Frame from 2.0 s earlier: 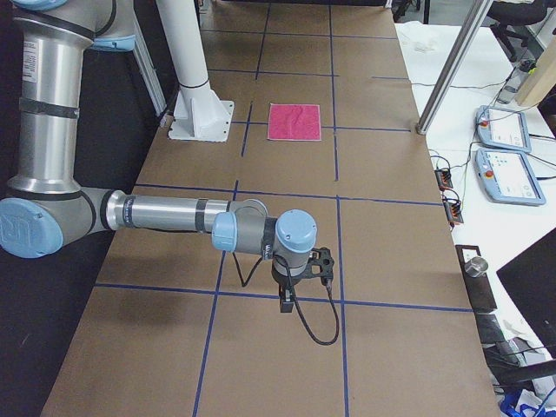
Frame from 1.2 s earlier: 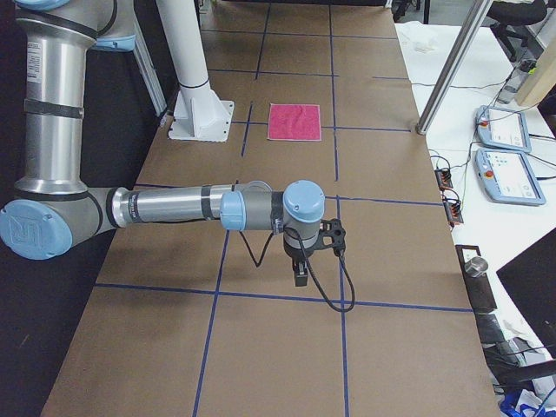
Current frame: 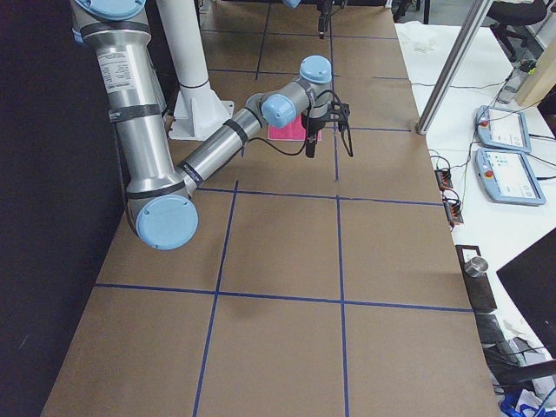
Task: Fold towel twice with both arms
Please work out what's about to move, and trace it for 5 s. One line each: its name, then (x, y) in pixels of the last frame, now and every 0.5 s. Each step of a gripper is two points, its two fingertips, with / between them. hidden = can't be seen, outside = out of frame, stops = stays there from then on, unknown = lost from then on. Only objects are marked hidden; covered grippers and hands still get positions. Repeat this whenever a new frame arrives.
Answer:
robot's left gripper: (325, 34)/(321, 41) (309, 62)/(309, 70) (287, 84)/(289, 93) (272, 96)/(276, 104) (271, 100)/(274, 106) (272, 102)/(274, 108) stops
robot's right gripper: (313, 135)/(310, 156) (297, 119)/(290, 136) (283, 119)/(274, 131) (280, 116)/(271, 129) (280, 116)/(271, 129) (279, 116)/(270, 129) (279, 116)/(270, 129) (279, 116)/(270, 129) (279, 119)/(269, 132) (280, 125)/(272, 134) (277, 130)/(270, 137)

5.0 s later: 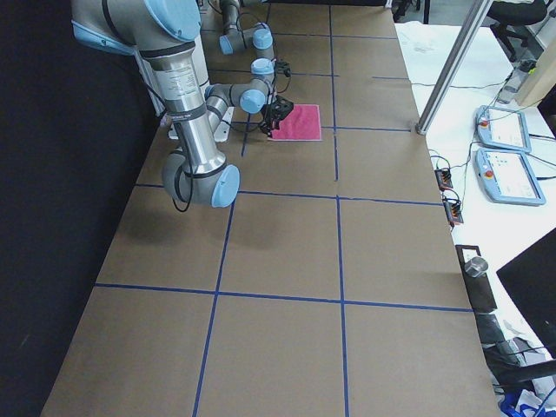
robot's left gripper: (272, 106)/(272, 106) (272, 105)/(272, 105) (272, 105)/(272, 105) (272, 105)/(272, 105) (272, 105)/(272, 105) (272, 105)/(272, 105) (272, 105)/(272, 105) (271, 102)/(271, 102) (271, 91)/(271, 92) (285, 97)/(285, 97) (300, 102)/(300, 102)
robot's right gripper: (277, 130)/(270, 137) (275, 134)/(269, 140) (274, 136)/(268, 142) (273, 135)/(268, 140) (272, 134)/(267, 140) (272, 136)/(267, 141) (270, 138)/(270, 138) (270, 125)/(270, 125) (268, 120)/(268, 120) (279, 129)/(279, 129) (298, 129)/(298, 129)

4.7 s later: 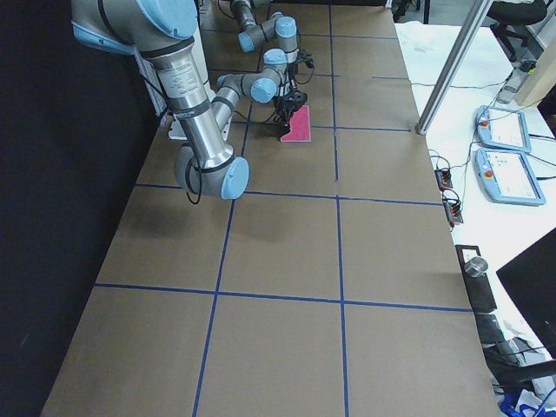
pink and gray towel: (295, 121) (297, 121) (299, 121) (301, 122) (301, 123) (301, 123) (301, 123) (301, 124) (301, 125) (304, 129) (308, 134)
robot's left gripper: (291, 99)/(291, 99) (302, 102)/(302, 103) (305, 102)/(305, 102) (314, 92)/(318, 100) (306, 91)/(309, 101) (292, 99)/(296, 108) (290, 104)/(293, 110) (291, 108)/(291, 108) (292, 110)/(292, 110) (299, 124)/(299, 124) (304, 134)/(305, 135)
robot's right gripper: (287, 129)/(286, 129) (300, 130)/(300, 130) (305, 132)/(303, 133) (319, 130)/(311, 139) (324, 127)/(316, 140) (326, 134)/(321, 149) (326, 134)/(321, 150) (326, 134)/(321, 150) (324, 137)/(319, 153) (323, 148)/(320, 165) (325, 155)/(323, 173)

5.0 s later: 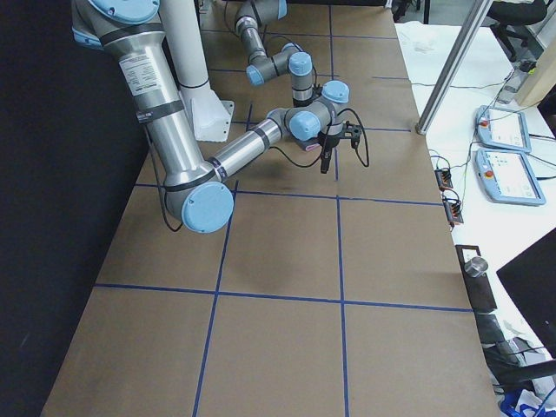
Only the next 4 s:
robot's left gripper: (304, 134)/(305, 135) (305, 126)/(310, 138) (319, 103)/(320, 115) (333, 56)/(328, 66) (335, 16)/(329, 24) outside/(314, 4) outside/(304, 2) stops
robot's right gripper: (325, 155)/(323, 173) (326, 157)/(325, 174) (330, 178)/(334, 197) (318, 225)/(325, 250) (280, 265)/(283, 295) (271, 268)/(271, 298) stops

